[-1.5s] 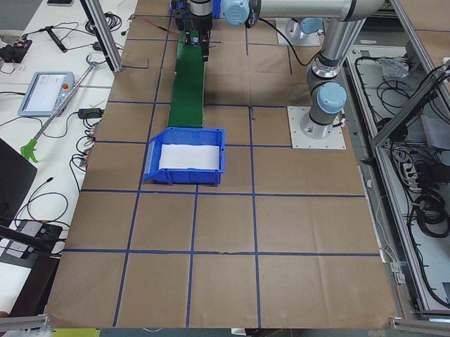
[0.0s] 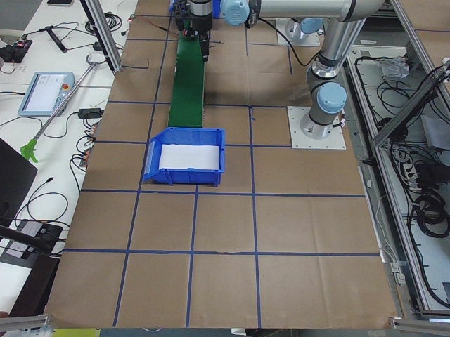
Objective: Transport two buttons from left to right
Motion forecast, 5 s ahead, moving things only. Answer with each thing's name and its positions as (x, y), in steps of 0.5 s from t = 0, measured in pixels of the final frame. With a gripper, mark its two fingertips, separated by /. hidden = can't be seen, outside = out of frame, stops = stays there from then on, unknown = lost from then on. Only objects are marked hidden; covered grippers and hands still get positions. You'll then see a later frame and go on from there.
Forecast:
robot's right gripper: (194, 39)/(195, 35) (190, 23)/(191, 19) outside outside outside outside (194, 2)/outside (194, 3)/outside (194, 3)/outside outside outside

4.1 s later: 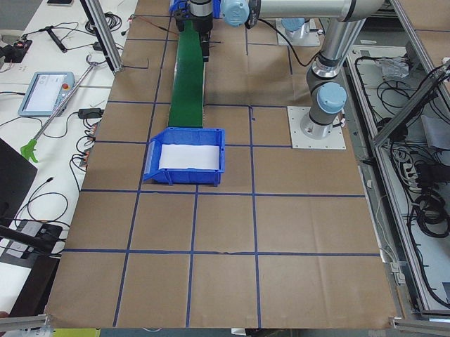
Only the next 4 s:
robot's right gripper: (194, 3)/outside outside outside outside outside outside stops

